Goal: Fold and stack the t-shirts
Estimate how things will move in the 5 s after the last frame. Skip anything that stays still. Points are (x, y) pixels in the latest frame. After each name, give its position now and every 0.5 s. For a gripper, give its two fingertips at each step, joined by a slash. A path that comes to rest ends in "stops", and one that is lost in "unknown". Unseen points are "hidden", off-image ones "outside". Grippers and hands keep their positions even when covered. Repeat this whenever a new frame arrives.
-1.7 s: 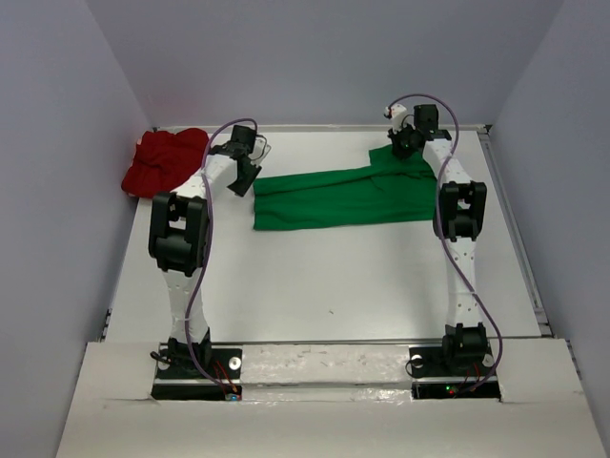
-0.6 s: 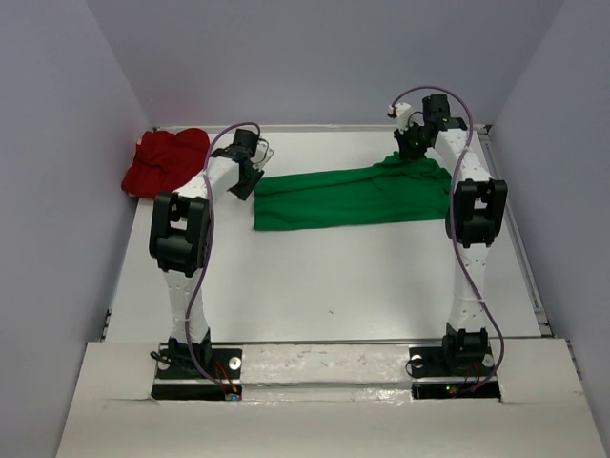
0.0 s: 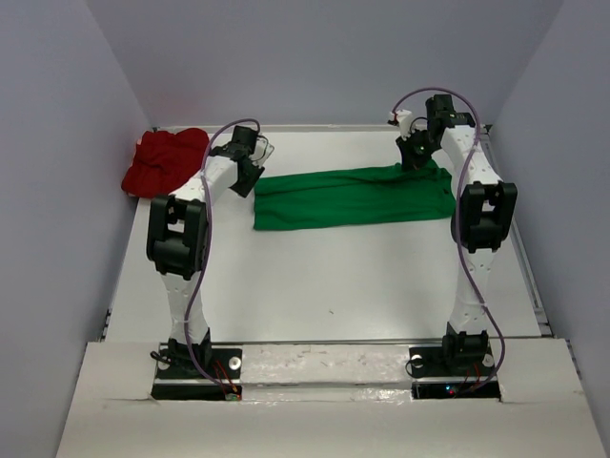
robot's right gripper: (403, 170)/(403, 170) (405, 179)/(405, 179) (404, 211)/(404, 211) (402, 214)/(411, 207) (400, 196)/(407, 191) (413, 181)/(413, 181) (436, 180)/(440, 178) (451, 183)/(456, 181) (440, 183)/(445, 181) (434, 189)/(440, 187) (439, 186)/(439, 186)

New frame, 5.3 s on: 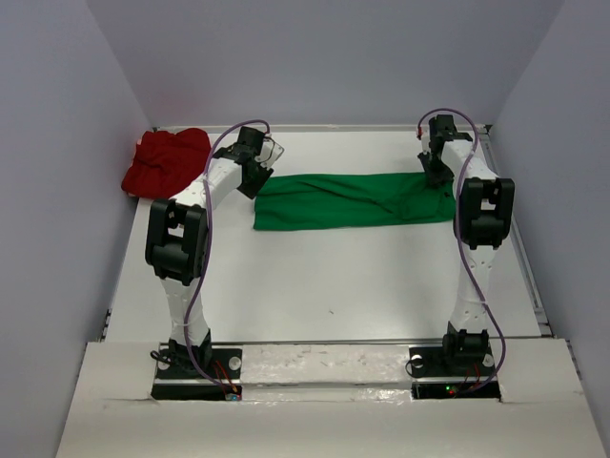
robot's right gripper: (437, 186)/(444, 184) (441, 185)/(441, 185) (444, 180)/(444, 180) (448, 163)/(448, 163) (447, 157)/(447, 157) (445, 159)/(445, 159) (445, 155)/(445, 155) (445, 155)/(445, 155) (435, 160)/(458, 150) (440, 146)/(463, 137) (419, 156)/(424, 154)

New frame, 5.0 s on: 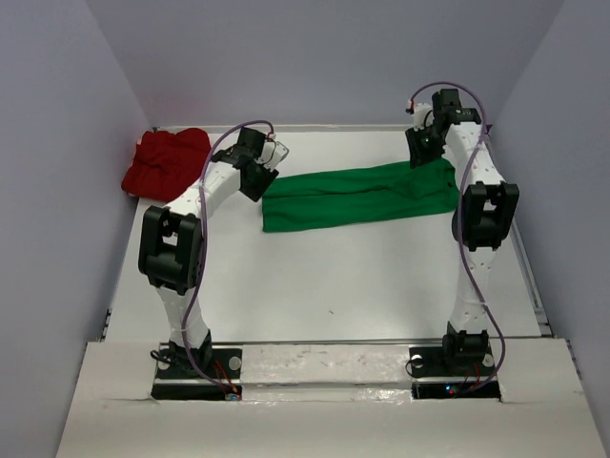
green t-shirt: (364, 196) (364, 196) (364, 196) (364, 196) (363, 196) (344, 197) (337, 197) (329, 197) stops
robot's left gripper: (244, 186)/(257, 196) (277, 176)/(283, 181) (291, 184)/(291, 184) (291, 201)/(291, 201) (289, 204)/(289, 204) (268, 205)/(268, 205) (251, 201)/(254, 204) (226, 123)/(254, 141) (159, 204)/(191, 212) (139, 216)/(174, 219) (139, 216)/(173, 218)
robot's right gripper: (409, 168)/(416, 165) (394, 202)/(394, 202) (411, 192)/(417, 189) (416, 195)/(422, 192) (418, 197)/(424, 194) (419, 197)/(424, 195) (417, 199)/(421, 196) (400, 191)/(404, 189) (379, 185)/(382, 184) (367, 178)/(372, 174) (362, 185)/(367, 182)

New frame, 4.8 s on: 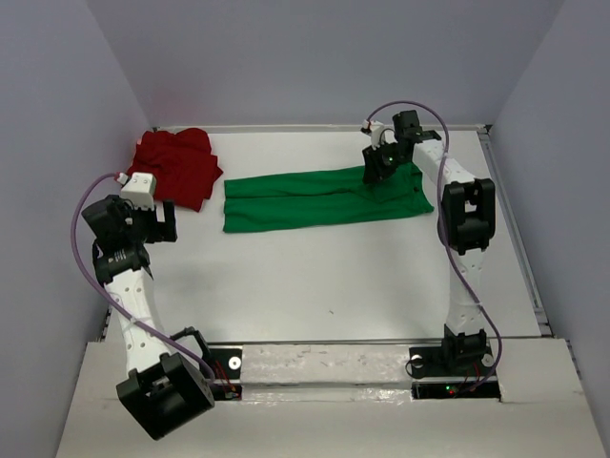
robot's left gripper: (139, 216)/(173, 219) (139, 216)/(173, 218) (140, 216)/(174, 218) (140, 215)/(175, 218) (143, 217)/(177, 219) (145, 217)/(178, 219) (146, 216)/(179, 219) (147, 216)/(180, 219) stops
robot's right gripper: (363, 182)/(368, 178) (363, 186)/(368, 182) (364, 186)/(369, 182) (368, 187)/(368, 187) (367, 186)/(367, 186) (368, 182)/(368, 182) (363, 200)/(363, 200) (356, 208)/(356, 208) (351, 213)/(353, 211) (358, 204)/(361, 201) (366, 181)/(367, 179)

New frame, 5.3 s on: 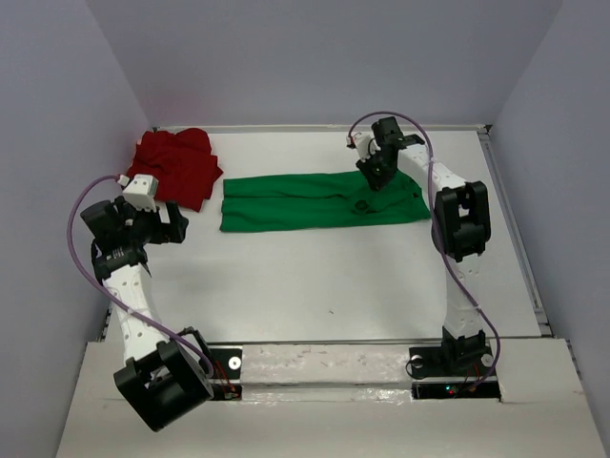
robot's left gripper: (155, 216)/(186, 219) (156, 215)/(187, 219) (157, 215)/(188, 219) (158, 216)/(188, 219) (157, 215)/(188, 218) (158, 214)/(189, 218) (160, 213)/(190, 217) (161, 212)/(192, 217) (161, 211)/(192, 216) (162, 210)/(193, 215) (188, 202)/(195, 205)
robot's right gripper: (371, 189)/(374, 187) (378, 190)/(383, 186) (381, 189)/(387, 184) (383, 192)/(384, 191) (384, 191)/(384, 191) (387, 181)/(387, 181) (393, 200)/(393, 200) (397, 209)/(397, 209) (394, 222)/(402, 215) (394, 218)/(411, 201) (415, 192)/(415, 192)

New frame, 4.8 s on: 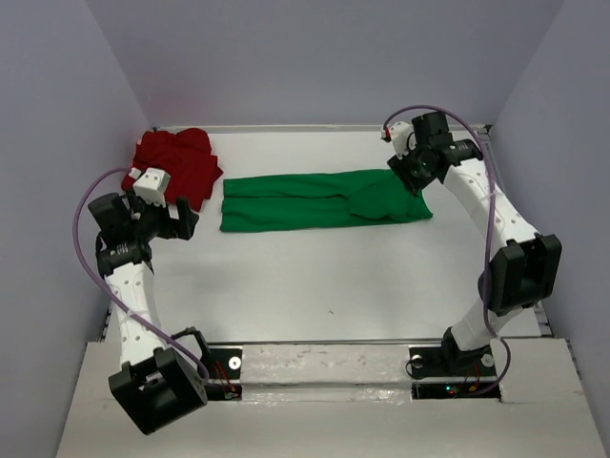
green t-shirt: (326, 200) (326, 200) (326, 200) (326, 200) (326, 200) (326, 200) (322, 200) (315, 204) (316, 210) stops
robot's left gripper: (167, 208)/(197, 215) (214, 197)/(214, 197) (266, 202)/(266, 202) (254, 192)/(254, 192) (245, 199)/(245, 199) (243, 203)/(243, 203) (240, 209)/(240, 209) (240, 237)/(240, 237) (263, 254)/(263, 254) (267, 261)/(267, 261) (270, 246)/(270, 246)
robot's right gripper: (409, 187)/(419, 179) (407, 207)/(407, 207) (391, 193)/(391, 193) (395, 191)/(395, 191) (399, 192)/(399, 192) (396, 200)/(396, 200) (390, 191)/(390, 191) (378, 178)/(378, 178) (370, 175)/(370, 175) (368, 174)/(368, 174) (371, 163)/(371, 163)

